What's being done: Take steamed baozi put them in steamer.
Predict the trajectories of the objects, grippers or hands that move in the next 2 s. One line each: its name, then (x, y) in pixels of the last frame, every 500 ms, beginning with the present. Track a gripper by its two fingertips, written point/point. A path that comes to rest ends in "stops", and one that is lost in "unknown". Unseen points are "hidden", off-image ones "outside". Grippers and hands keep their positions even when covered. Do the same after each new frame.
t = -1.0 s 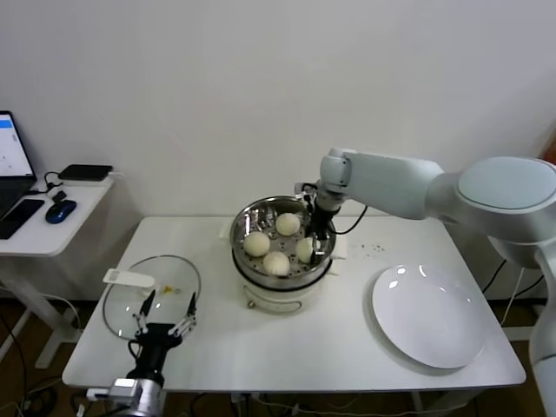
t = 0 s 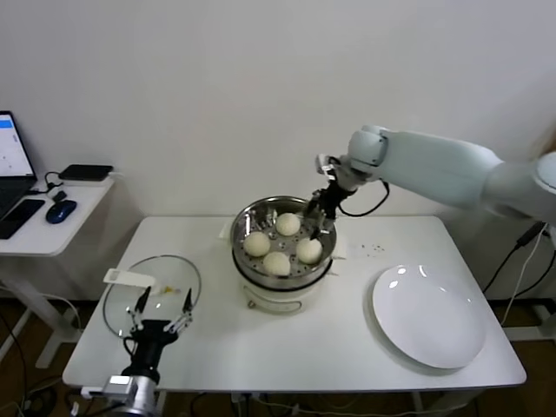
robot's right gripper: (309, 212)/(312, 239) (327, 199)/(323, 228) (360, 182)/(343, 210) (395, 197)/(366, 215) (409, 242)/(375, 252)

